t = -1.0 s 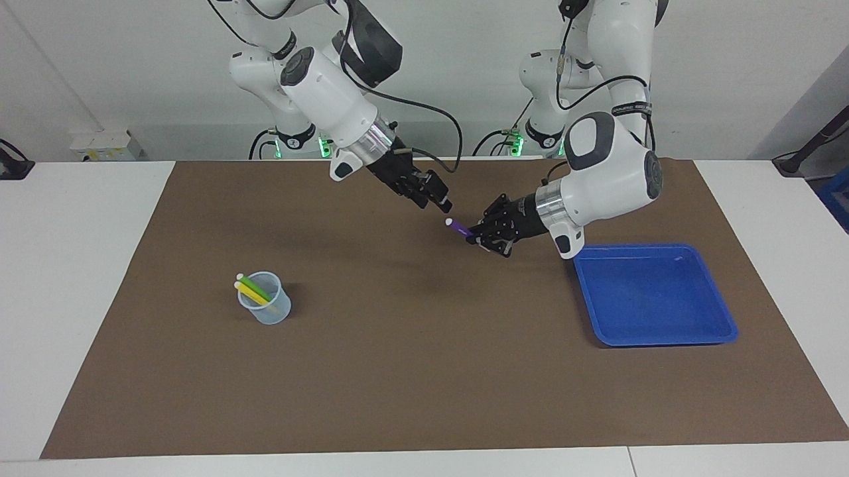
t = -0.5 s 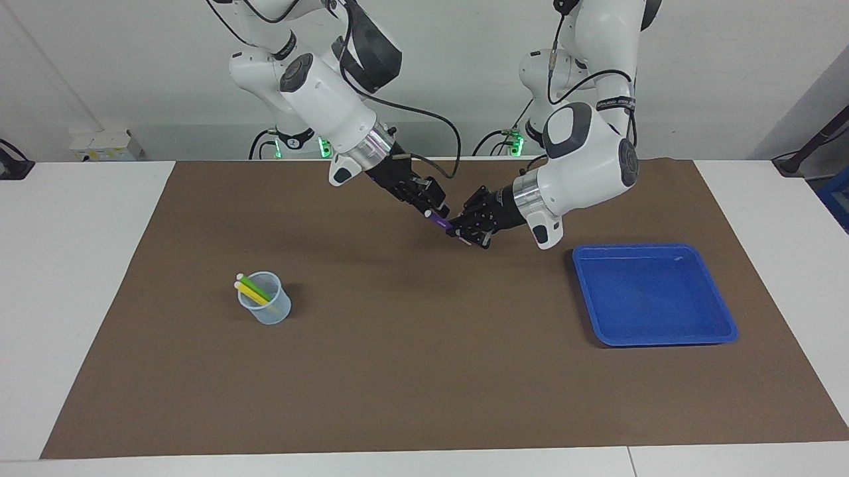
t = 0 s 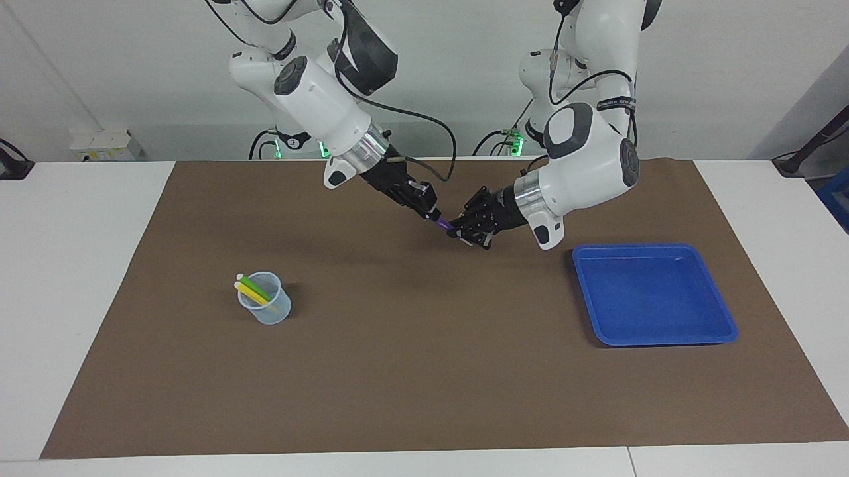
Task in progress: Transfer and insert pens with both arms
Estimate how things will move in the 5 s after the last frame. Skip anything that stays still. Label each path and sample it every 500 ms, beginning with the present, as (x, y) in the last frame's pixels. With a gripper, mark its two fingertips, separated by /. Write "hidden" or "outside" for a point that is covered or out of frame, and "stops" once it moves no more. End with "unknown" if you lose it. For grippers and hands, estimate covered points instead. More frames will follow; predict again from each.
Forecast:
purple pen: (448, 228) (448, 228) (448, 228) (410, 229) (355, 233) (294, 243) (256, 255) (240, 266) (239, 268) (254, 285) (258, 292)
robot's left gripper: (451, 235)/(451, 229) (451, 236)/(451, 229) (449, 235)/(450, 228) (453, 247)/(456, 222) (461, 250)/(465, 216) (477, 251)/(490, 224) (523, 256)/(549, 239) (553, 251)/(594, 251) (576, 254)/(621, 256) (583, 237)/(630, 238) (615, 225)/(661, 223)
robot's right gripper: (428, 216)/(437, 217) (430, 216)/(436, 217) (428, 215)/(434, 216) (397, 218)/(403, 219) (337, 219)/(344, 219) (282, 230)/(290, 230) (228, 240)/(236, 240) (218, 253)/(226, 252) stops

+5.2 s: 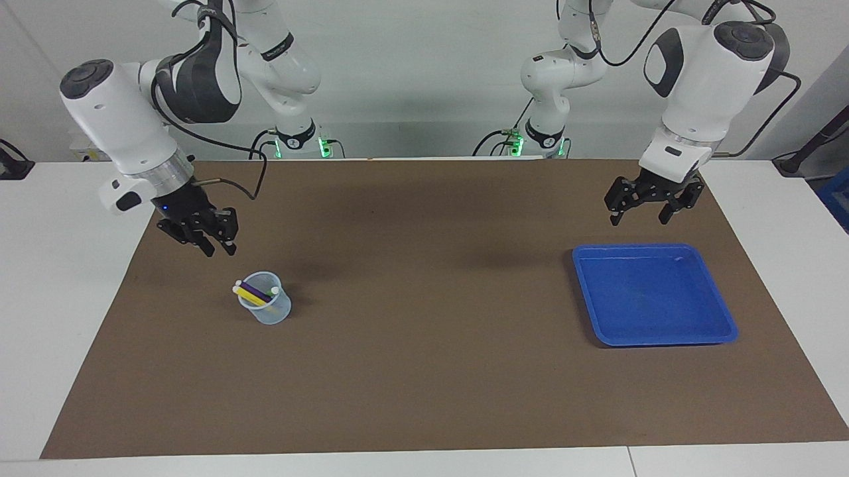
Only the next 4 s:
robot's right gripper: (213, 253)/(233, 252) (211, 252)/(236, 251) (192, 239)/(237, 236) (186, 214)/(234, 212) (168, 184)/(219, 183) (169, 183)/(220, 182) (169, 183)/(220, 181) (170, 184)/(221, 182) (178, 186)/(229, 183)

